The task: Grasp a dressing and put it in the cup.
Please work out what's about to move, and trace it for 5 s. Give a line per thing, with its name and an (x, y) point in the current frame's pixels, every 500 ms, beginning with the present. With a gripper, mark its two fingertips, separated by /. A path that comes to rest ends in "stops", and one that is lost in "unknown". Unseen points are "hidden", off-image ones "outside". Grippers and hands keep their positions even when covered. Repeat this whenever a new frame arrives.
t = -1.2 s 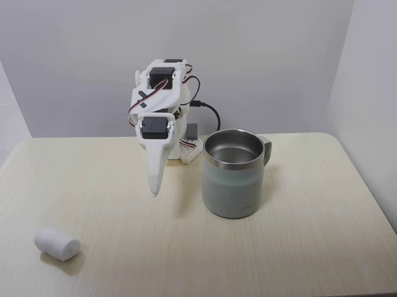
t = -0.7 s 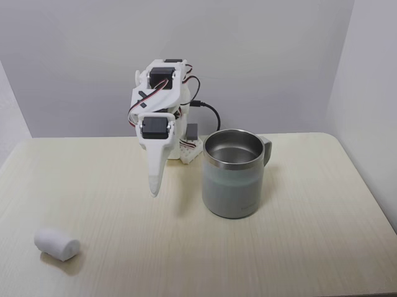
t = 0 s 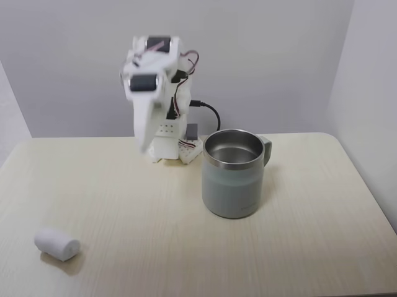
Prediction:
white gauze roll: (57, 244) (57, 244) (57, 244) (57, 244) (57, 245) (58, 248) (60, 227) (63, 156) (134, 108) (215, 111) (230, 130)
white robot gripper: (142, 152)/(145, 150) (89, 110)/(99, 117) (45, 151)/(73, 150) (31, 217)/(59, 204) (31, 250)/(58, 231) (47, 259)/(67, 239) (53, 236)/(67, 223) (59, 164)/(73, 153) (137, 114)/(140, 109) (224, 114)/(211, 112) (242, 130)/(226, 129)

